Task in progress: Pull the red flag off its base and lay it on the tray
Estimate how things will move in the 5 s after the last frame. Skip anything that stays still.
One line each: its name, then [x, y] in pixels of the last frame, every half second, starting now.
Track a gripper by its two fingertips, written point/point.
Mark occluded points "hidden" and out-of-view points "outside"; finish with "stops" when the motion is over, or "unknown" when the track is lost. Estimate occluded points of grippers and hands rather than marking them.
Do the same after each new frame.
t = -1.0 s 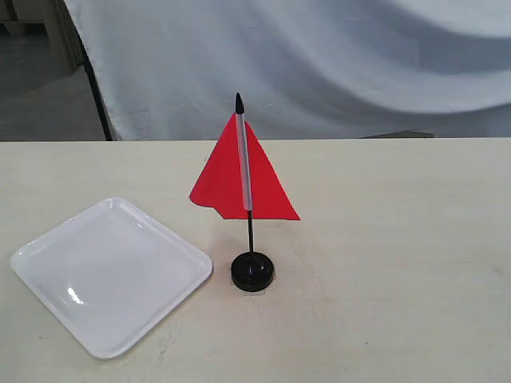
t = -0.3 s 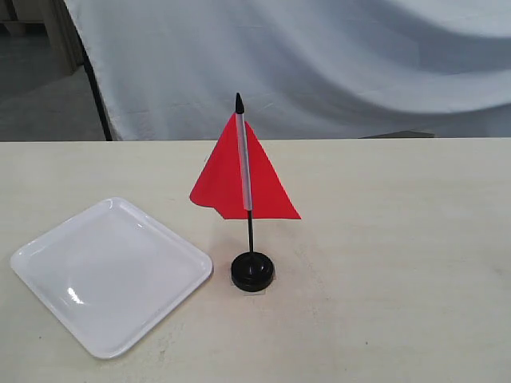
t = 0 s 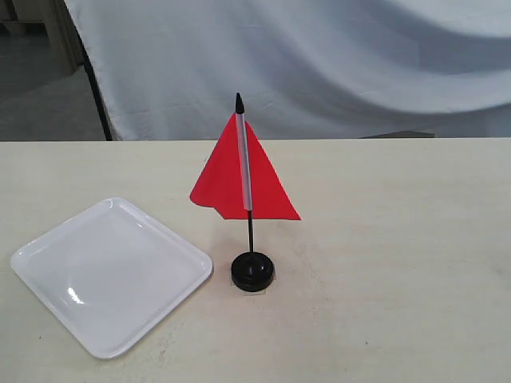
red flag on a thin pole: [244, 177] [244, 177] [244, 177] [244, 177] [244, 176] [240, 173] [226, 169] [149, 158] [108, 213] [89, 261] [97, 263]
robot's right gripper: outside [502, 119]/[502, 119] [328, 219]/[328, 219] [271, 262]/[283, 244] [250, 249]/[283, 209] [225, 239]/[247, 212] [234, 217]/[235, 216] [189, 195]/[191, 193] [158, 252]/[159, 250] [147, 274]/[173, 242] [123, 256]/[152, 223]

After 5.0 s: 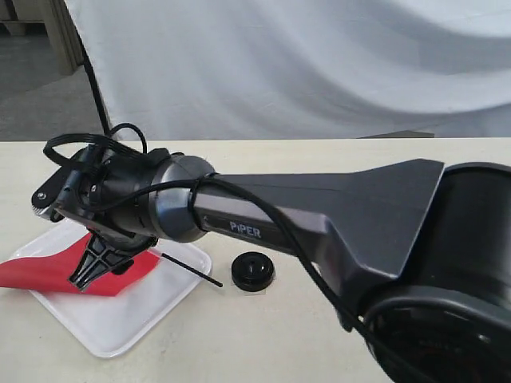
robot's right gripper: [123, 256]/[152, 223] [186, 260]/[187, 260] [347, 208]/[348, 208] outside outside outside outside outside outside outside outside

